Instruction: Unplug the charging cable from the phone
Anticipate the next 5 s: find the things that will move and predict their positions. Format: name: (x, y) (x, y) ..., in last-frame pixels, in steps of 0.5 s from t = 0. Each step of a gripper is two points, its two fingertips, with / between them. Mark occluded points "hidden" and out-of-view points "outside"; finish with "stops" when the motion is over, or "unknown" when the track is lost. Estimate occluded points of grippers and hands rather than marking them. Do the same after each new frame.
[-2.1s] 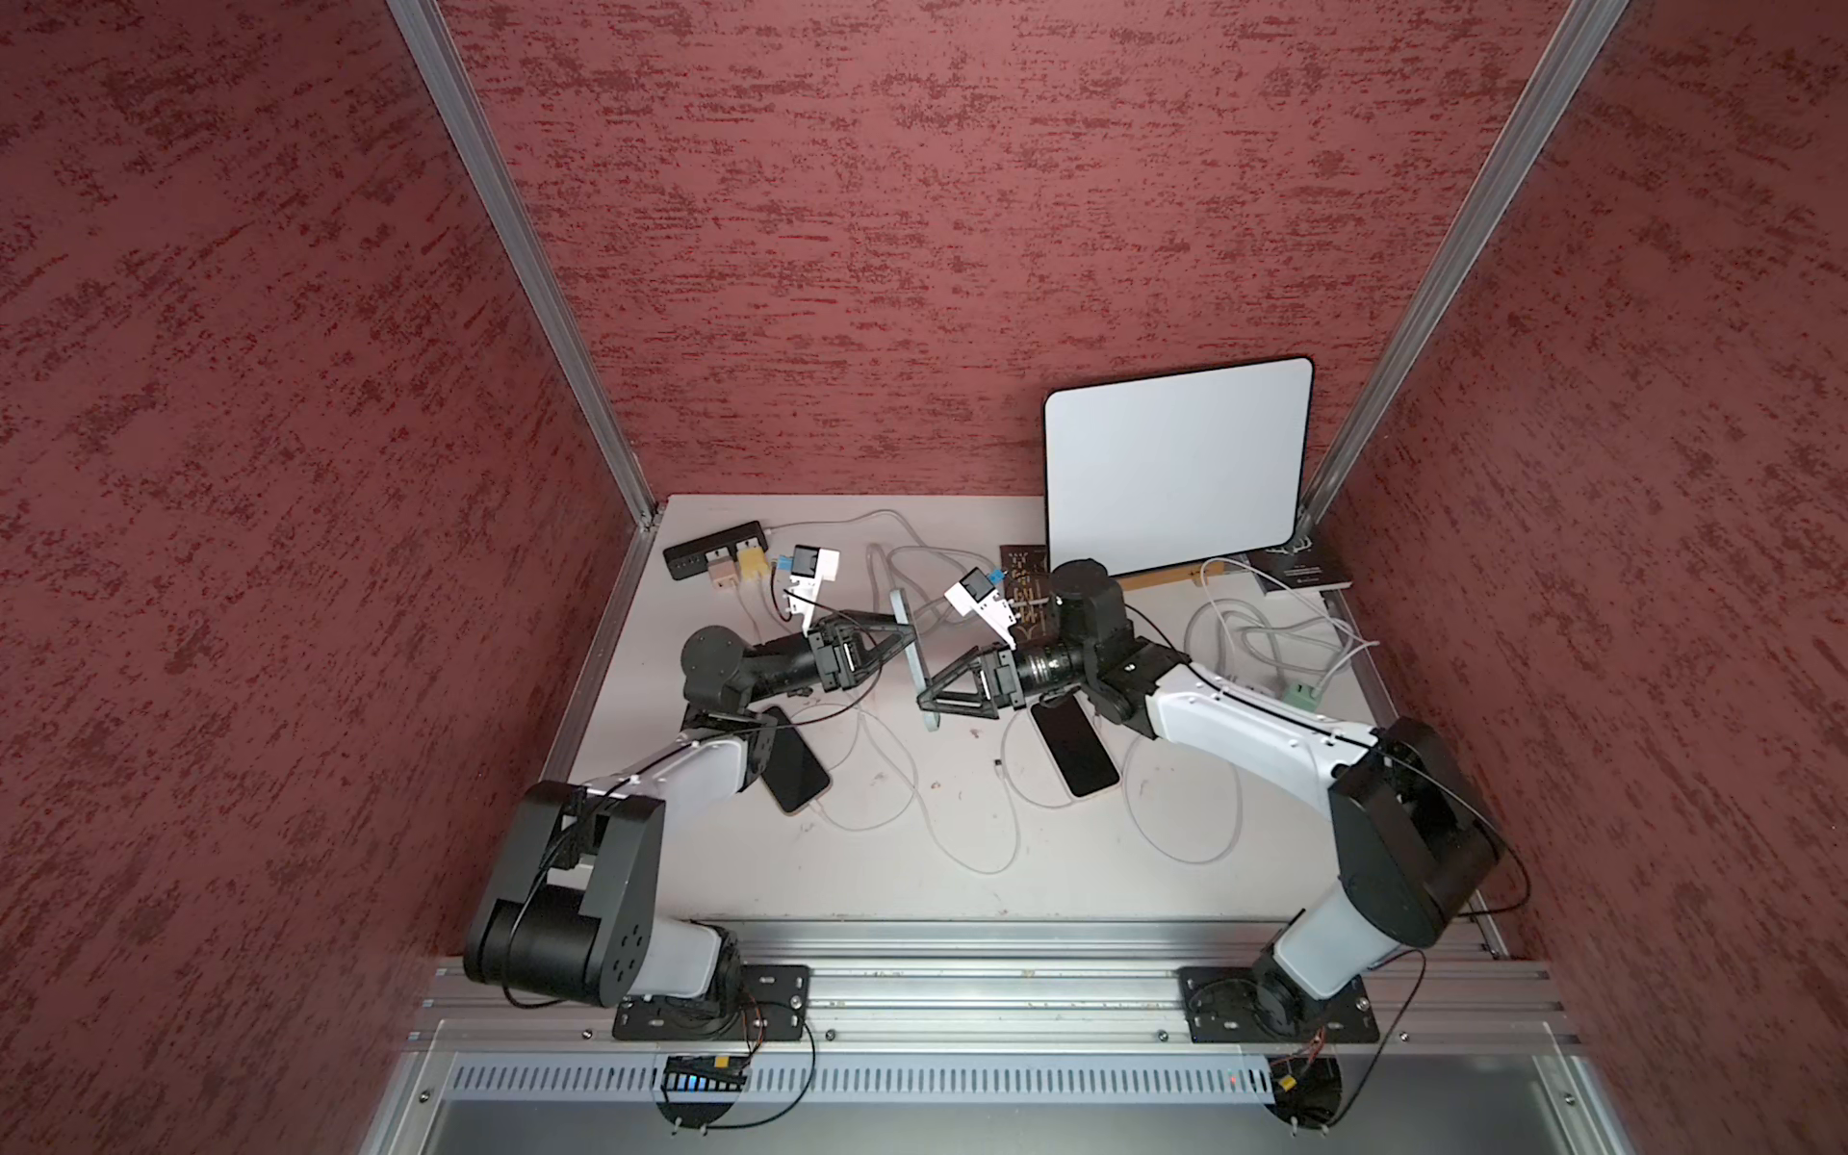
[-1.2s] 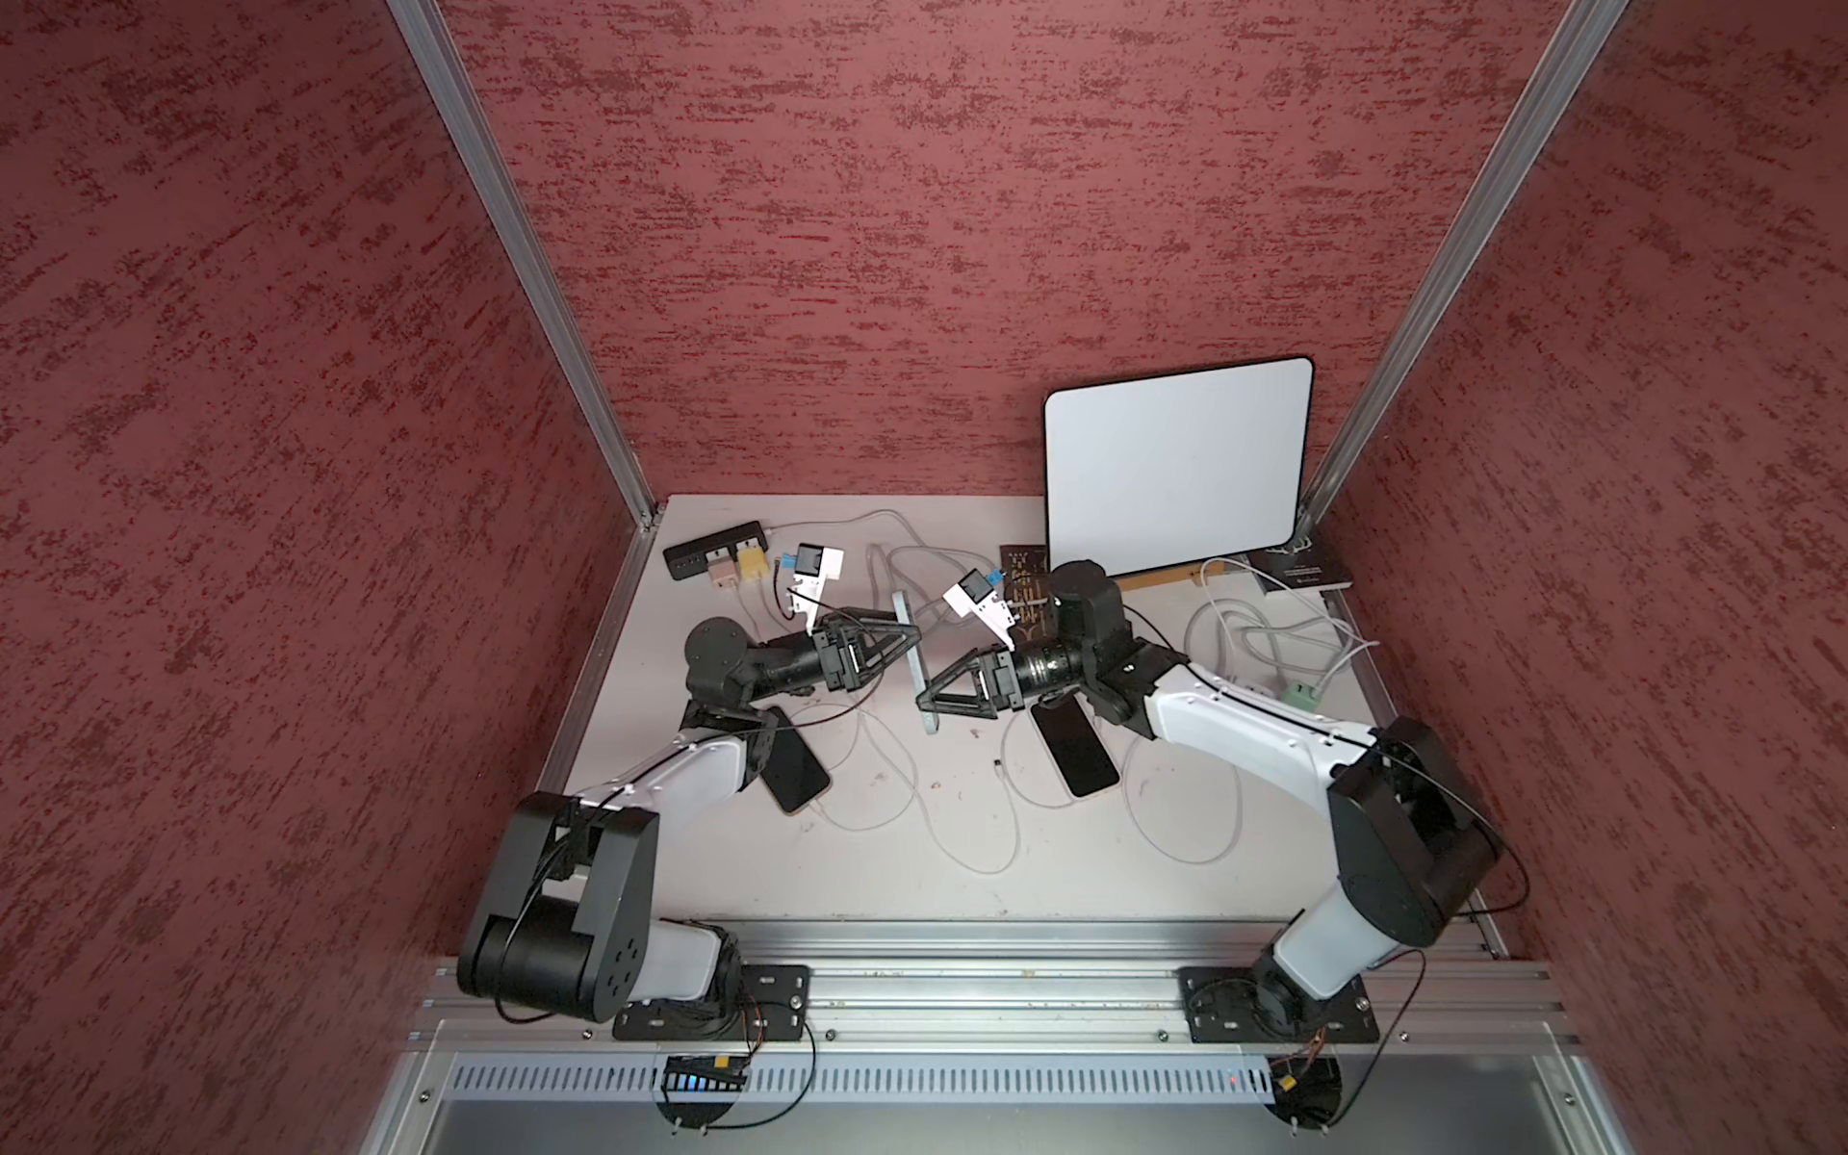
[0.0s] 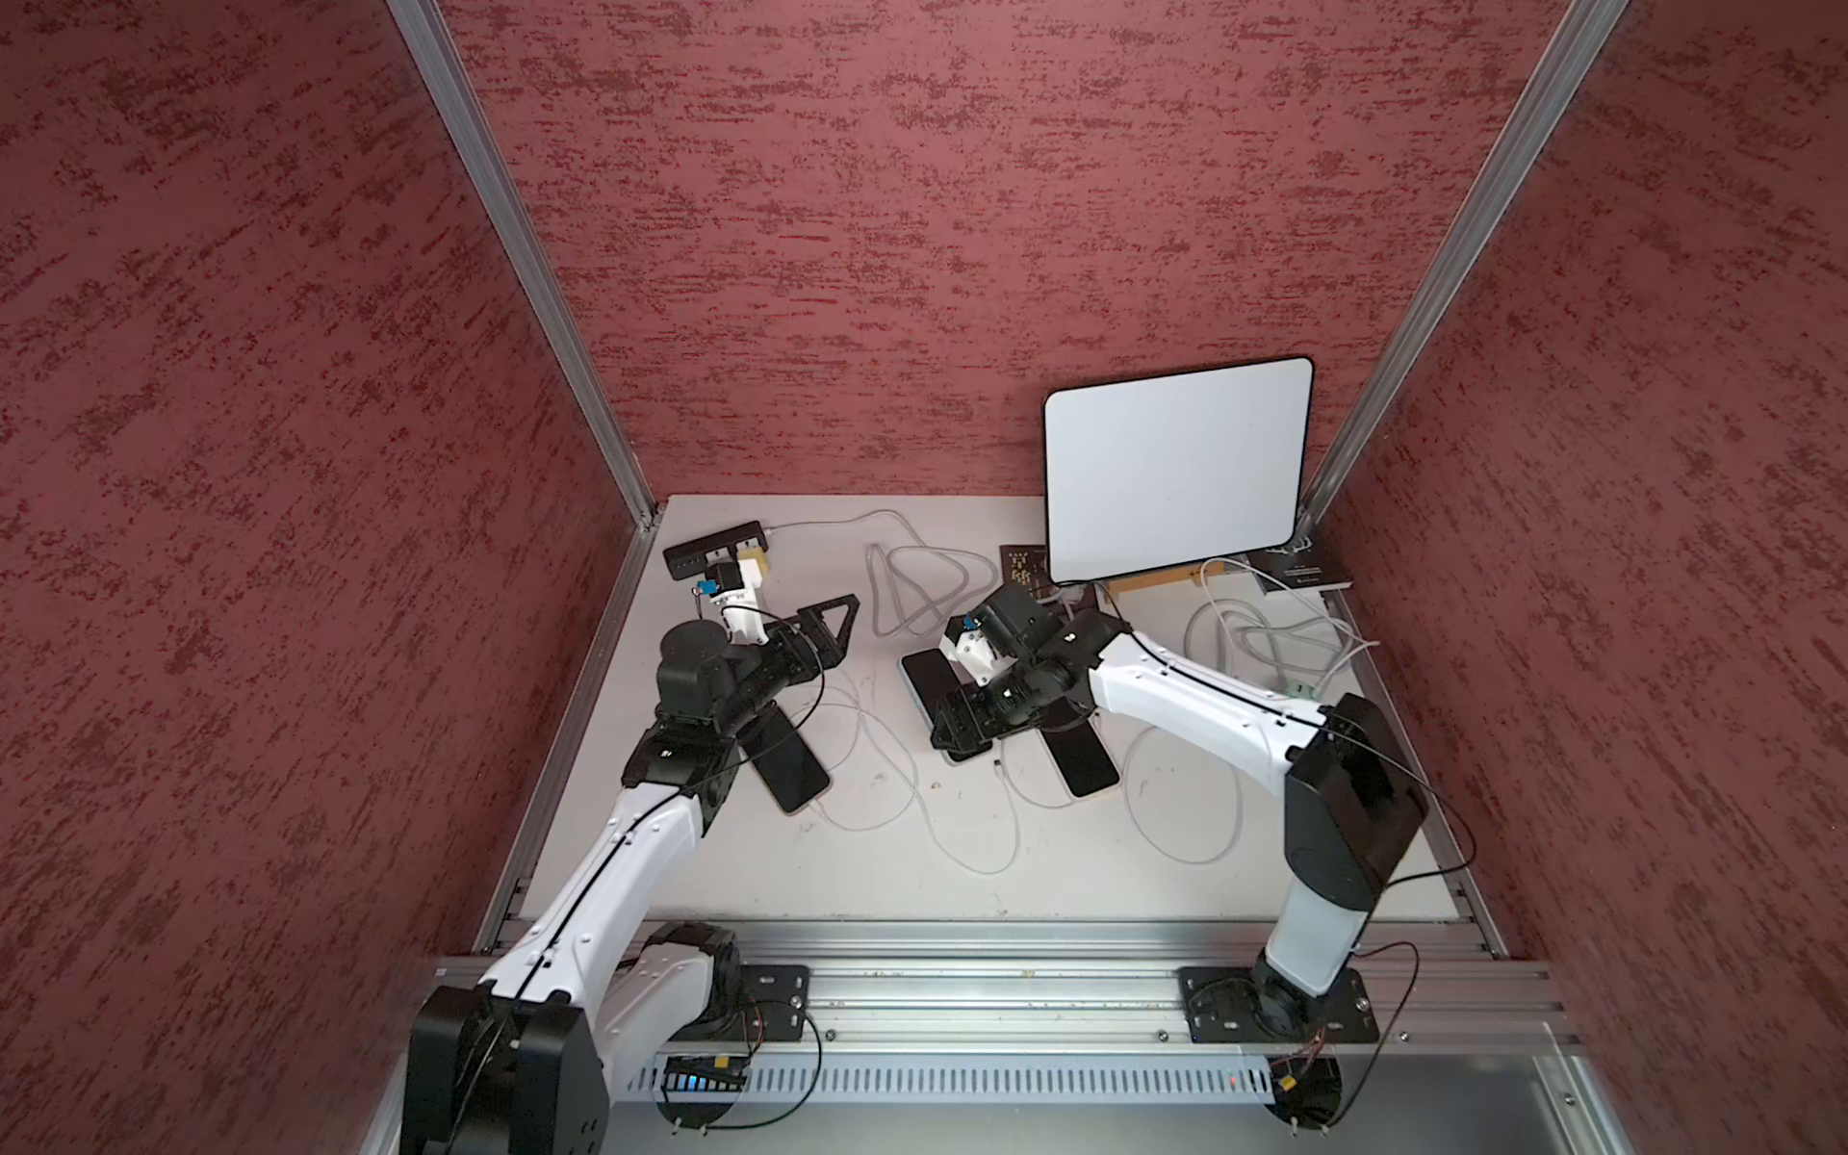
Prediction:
black phone with light blue edge: (944, 705) (964, 725) (976, 751) stops
robot's left gripper: (810, 617)/(855, 600) (795, 631)/(845, 607) (784, 644)/(834, 614) (770, 662)/(824, 626) (759, 682)/(815, 643) (751, 734)/(809, 691) (751, 770)/(812, 727) (755, 776)/(815, 736) (758, 774)/(811, 740) (761, 774)/(809, 744) (773, 760)/(805, 740)
robot's right gripper: (936, 742)/(981, 727) (960, 759)/(1008, 735) (971, 785)/(1017, 757) (973, 790)/(1018, 761) (958, 780)/(1016, 746) (944, 751)/(1004, 717) stops

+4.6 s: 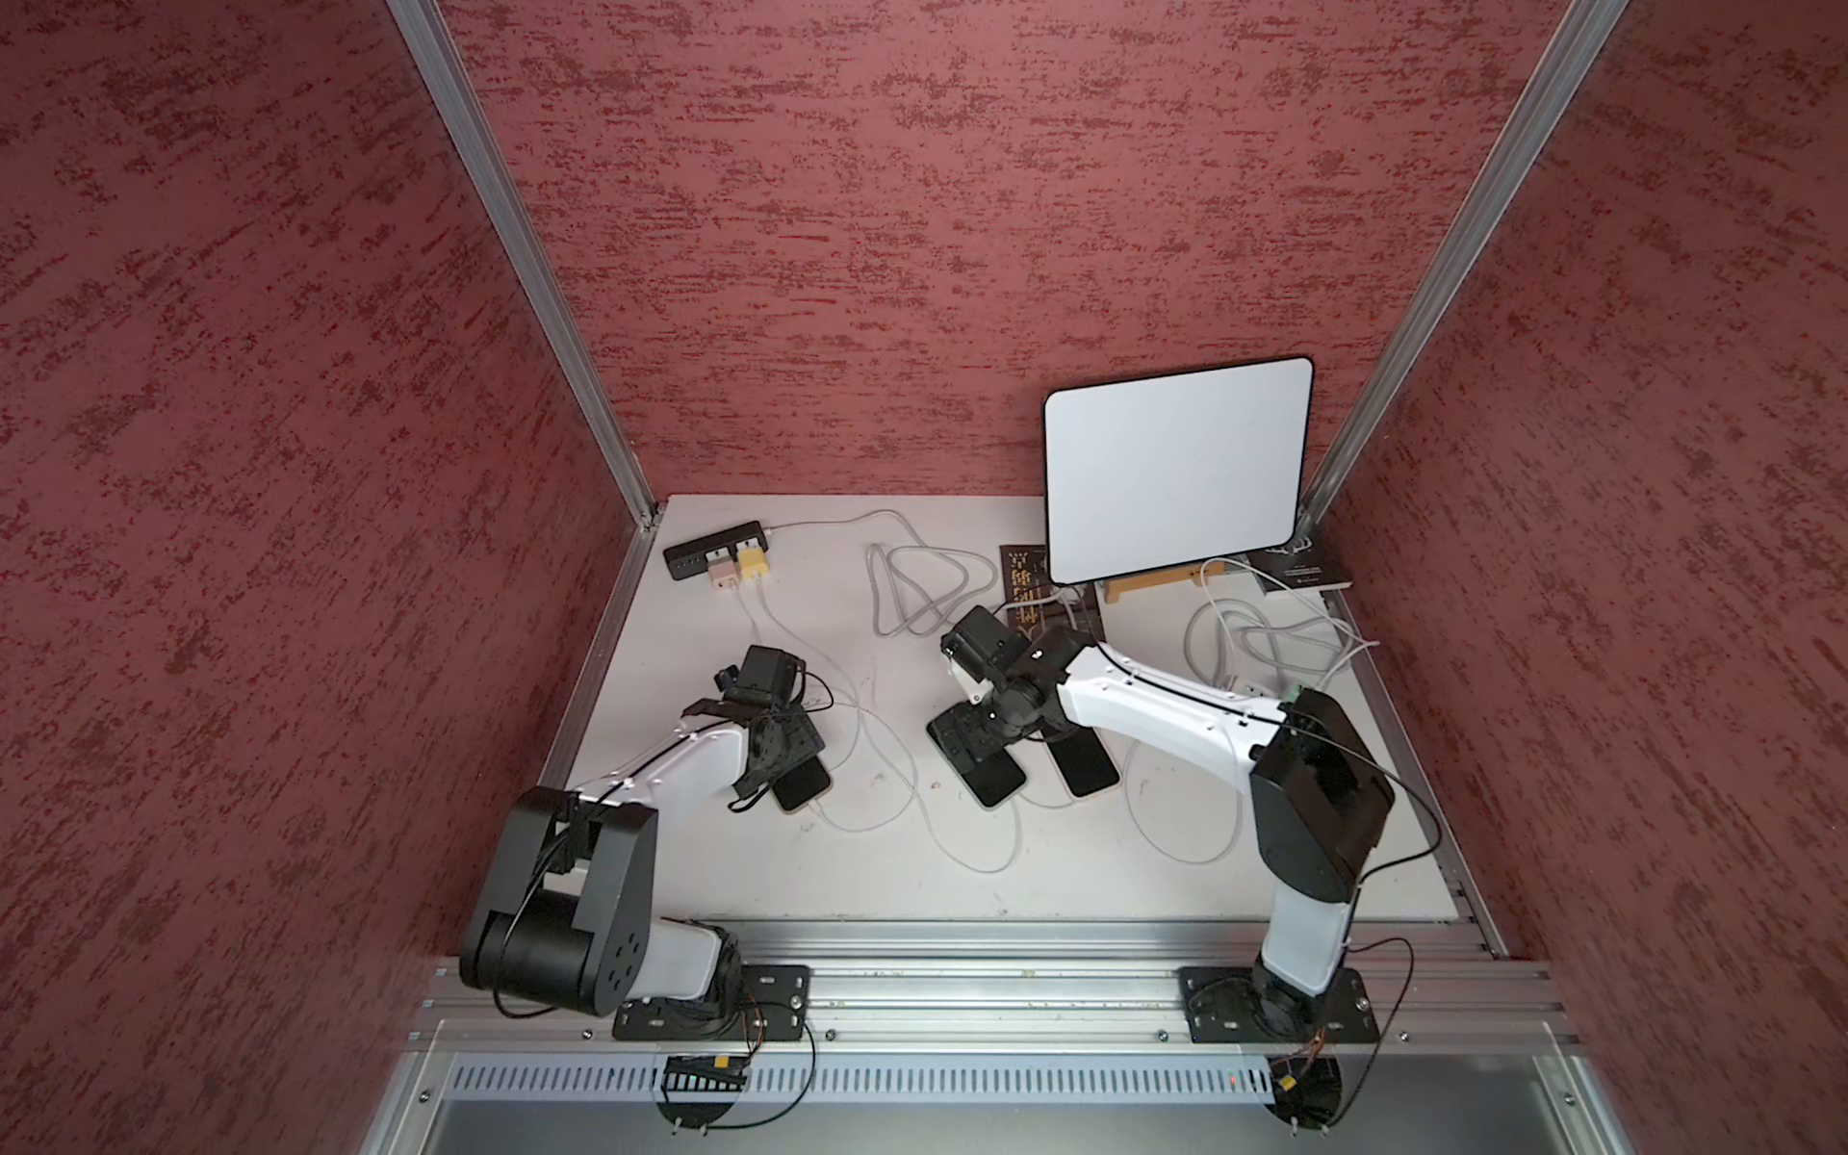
black phone with pale edge: (788, 759) (797, 754) (797, 754) (797, 754) (796, 751) (792, 738) (795, 716) (797, 700) stops
robot's left gripper: (761, 772)/(807, 743) (771, 750)/(812, 724) (755, 760)/(819, 723) (759, 766)/(822, 731) (766, 758)/(815, 731) (760, 734)/(810, 706) (759, 709)/(810, 680) (764, 687)/(815, 659) stops
robot's right gripper: (949, 754)/(1009, 721) (935, 751)/(994, 720) (930, 751)/(988, 720) (930, 755)/(986, 722) (919, 752)/(974, 719) (896, 745)/(947, 715) (867, 761)/(912, 729) (841, 783)/(874, 752) (833, 773)/(852, 754) (832, 768)/(839, 762) (833, 765)/(835, 763)

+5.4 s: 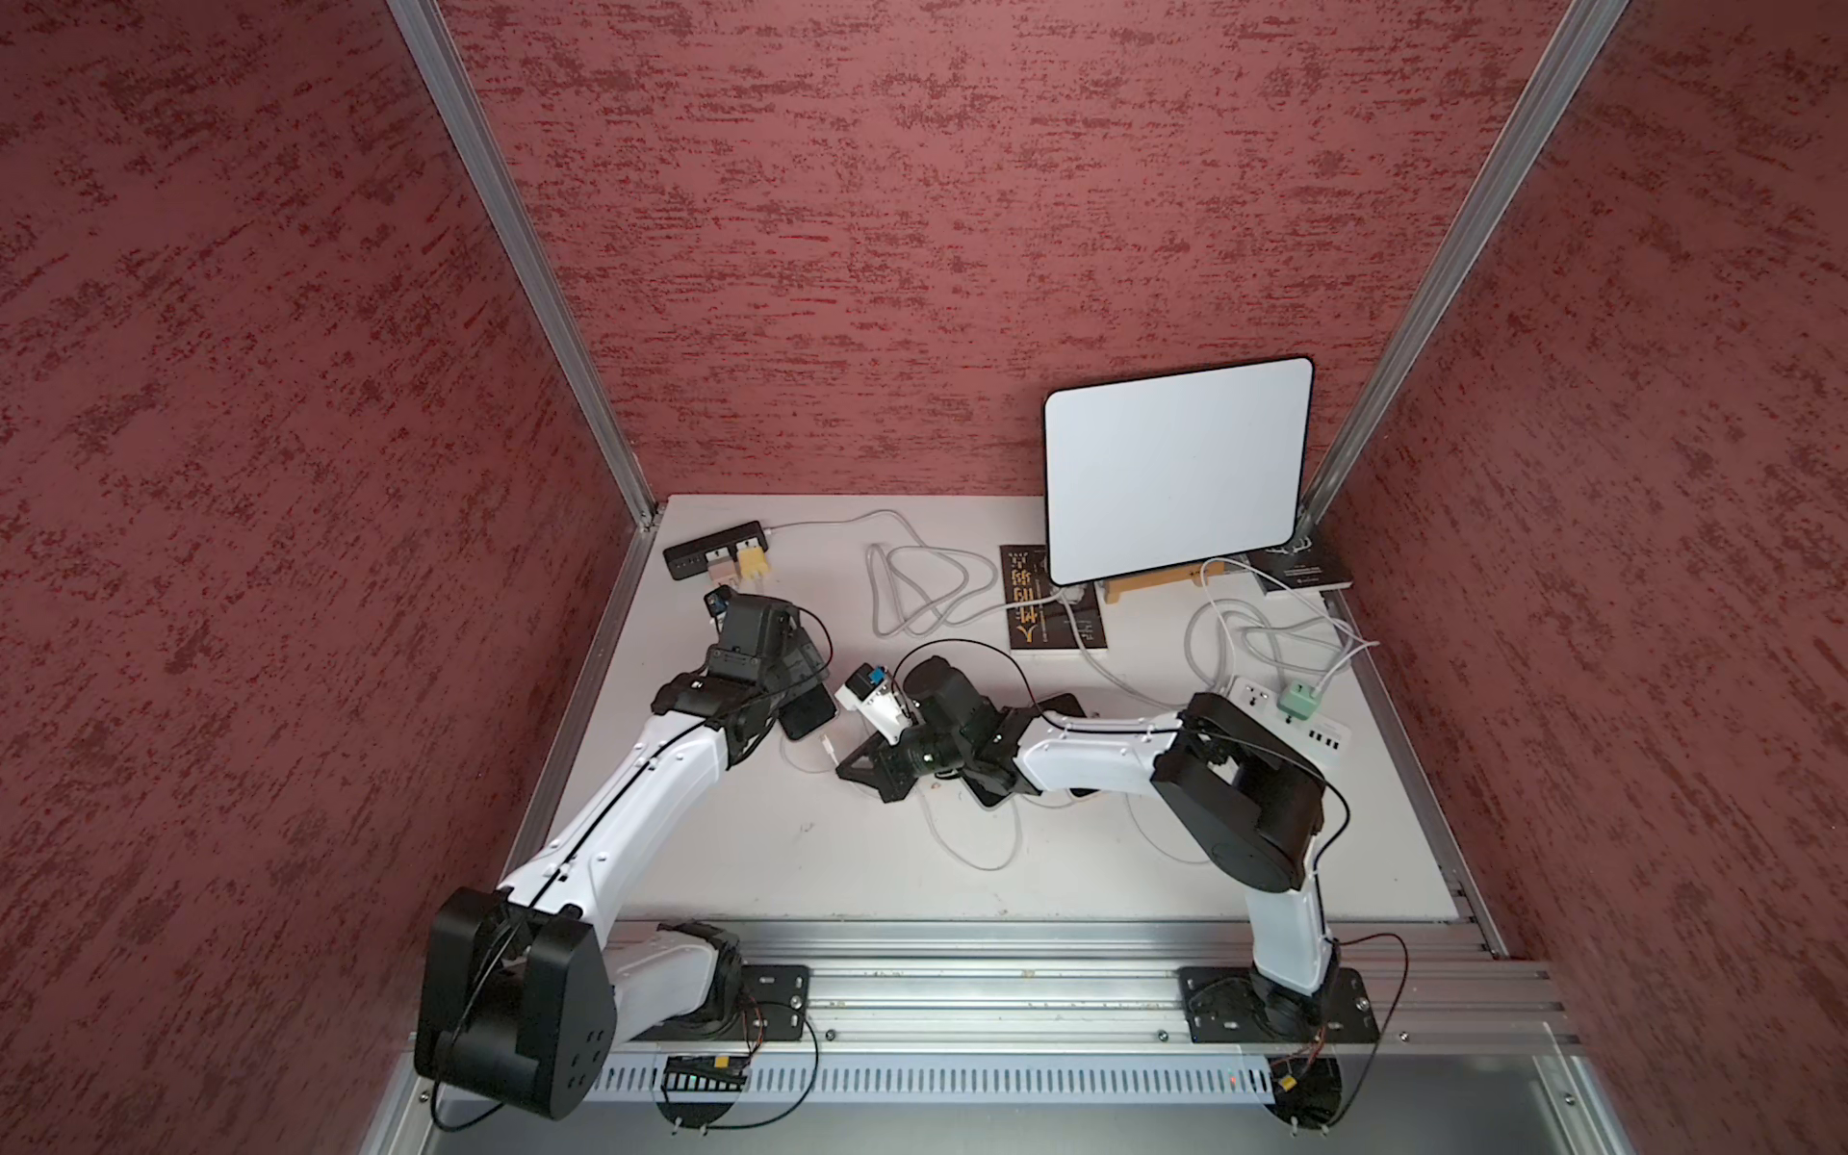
black phone with pale edge: (794, 690) (785, 693) (772, 717) (784, 732) (791, 739) stops
robot's left gripper: (758, 681)/(809, 652) (748, 683)/(800, 655) (735, 709)/(789, 683) (751, 731)/(803, 706) (762, 739)/(813, 715) (768, 751)/(819, 728) (763, 743)/(828, 715) (737, 667)/(802, 640) (704, 657)/(774, 643) (707, 657)/(775, 647) (718, 648)/(786, 643)
robot's right gripper: (839, 772)/(841, 771) (844, 784)/(851, 777) (836, 785)/(874, 745) (868, 756)/(914, 711) (892, 753)/(942, 708) (910, 742)/(963, 701) (966, 690)/(1023, 663) (1068, 648)/(1130, 640) (1145, 652)/(1212, 646) (1162, 643)/(1229, 640) (1162, 654)/(1228, 652)

